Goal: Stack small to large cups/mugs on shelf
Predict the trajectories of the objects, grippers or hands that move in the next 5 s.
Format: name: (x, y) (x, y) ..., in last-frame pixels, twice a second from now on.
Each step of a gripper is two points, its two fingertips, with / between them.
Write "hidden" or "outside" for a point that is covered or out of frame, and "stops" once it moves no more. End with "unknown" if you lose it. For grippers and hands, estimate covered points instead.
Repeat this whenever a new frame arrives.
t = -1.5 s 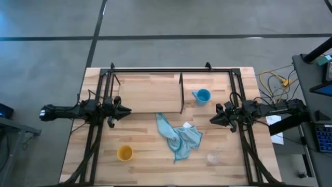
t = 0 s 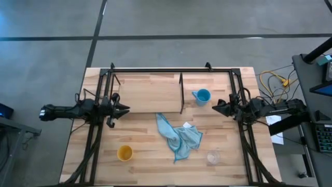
robot's left gripper: (130, 109)/(130, 111) (128, 103)/(128, 105) (128, 95)/(127, 97) (133, 91)/(133, 93) (138, 93)/(138, 95) (135, 91)/(135, 94) stops
robot's right gripper: (213, 108)/(212, 107) (218, 99)/(217, 98) (211, 102)/(211, 101) (216, 126)/(216, 124) (216, 140)/(216, 138) (214, 146)/(214, 144) (215, 150)/(215, 147) (215, 155)/(216, 149) (212, 152)/(213, 148) stops

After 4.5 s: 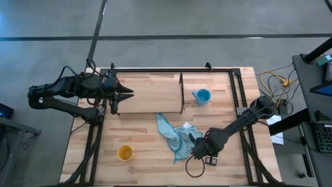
clear plastic cup: (213, 157) (212, 157) (212, 157) (208, 156) (196, 149) (178, 126) (171, 95) (168, 86) (167, 87) (167, 90) (168, 92)
robot's right gripper: (212, 152)/(213, 148) (213, 151)/(214, 147) (213, 150)/(213, 149) (212, 150)/(212, 150) (203, 145)/(203, 145) (185, 117)/(185, 117) (176, 90)/(176, 90) (175, 81)/(175, 81) (175, 82)/(175, 82) (172, 87)/(172, 87) (172, 90)/(172, 90)

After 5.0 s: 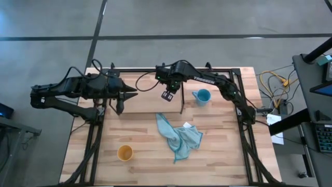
clear plastic cup: (168, 92) (170, 94) (171, 95) (170, 95) (170, 95) (168, 94) (168, 94) (166, 93) (162, 92) (160, 92) (164, 95)
robot's right gripper: (172, 90)/(172, 90) (175, 93)/(175, 93) (175, 93)/(175, 93) (174, 93)/(175, 92) (174, 93)/(174, 92) (171, 93)/(172, 93) (170, 94)/(170, 93) (168, 93)/(169, 93) (159, 89)/(159, 89) (160, 89)/(160, 88) (165, 91)/(165, 91)

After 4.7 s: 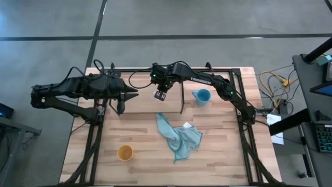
clear plastic cup: (160, 93) (166, 96) (170, 99) stops
robot's left gripper: (138, 90)/(138, 93) (138, 90)/(138, 93) (138, 90)/(138, 93) (138, 90)/(138, 93) (138, 90)/(138, 93) (138, 90)/(138, 93) (138, 90)/(138, 93) (138, 90)/(138, 93) (135, 98)/(135, 100) (126, 127)/(126, 129) (127, 147)/(127, 149)
robot's right gripper: (160, 89)/(160, 89) (168, 92)/(168, 92) (171, 93)/(171, 93) (171, 93)/(171, 92) (171, 93)/(171, 92) (171, 92)/(171, 92) (172, 88)/(172, 88) (173, 85)/(173, 84) (177, 100)/(177, 99) (179, 113)/(179, 112) (180, 118)/(181, 117)

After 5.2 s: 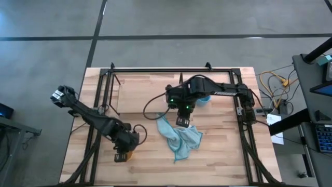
blue mug: (202, 97) (202, 97) (202, 97) (202, 97) (202, 97) (204, 96) (207, 94) (205, 81) (187, 66) (164, 66) (159, 74)
robot's left gripper: (128, 148)/(128, 151) (129, 148)/(129, 151) (130, 148)/(129, 150) (130, 148)/(130, 150) (130, 148)/(130, 150) (130, 148)/(130, 150) (130, 148)/(130, 150) (130, 148)/(130, 150) (130, 147)/(130, 150) (129, 142)/(129, 145) (127, 131)/(128, 134)
robot's right gripper: (181, 118)/(181, 118) (187, 112)/(187, 112) (205, 105)/(206, 105) (204, 103)/(205, 101) (200, 102)/(202, 100) (200, 102)/(201, 101) (203, 101)/(204, 101) (204, 88)/(204, 88) (188, 70)/(188, 70) (168, 71)/(168, 71) (158, 78)/(158, 78)

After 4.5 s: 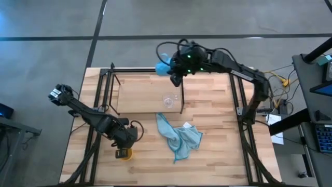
blue mug: (164, 66) (159, 74) (155, 81) (150, 89) (149, 90) (148, 91) (148, 90) (151, 92) (148, 90) (149, 90) (153, 94)
robot's left gripper: (129, 142)/(129, 145) (127, 131)/(128, 134) (122, 124)/(123, 126) (119, 113)/(120, 116) (119, 106)/(120, 108) (119, 106)/(121, 107) (120, 106)/(121, 108) (120, 105)/(121, 107) (120, 105)/(122, 107) (122, 105)/(123, 107) (123, 105)/(124, 107)
robot's right gripper: (168, 71)/(168, 71) (158, 78)/(158, 78) (154, 89)/(154, 89) (152, 94)/(152, 93) (151, 95)/(151, 94) (151, 96)/(151, 96) (152, 95)/(152, 95) (155, 97)/(155, 96) (150, 94)/(150, 93) (150, 94)/(150, 94) (155, 98)/(155, 98)

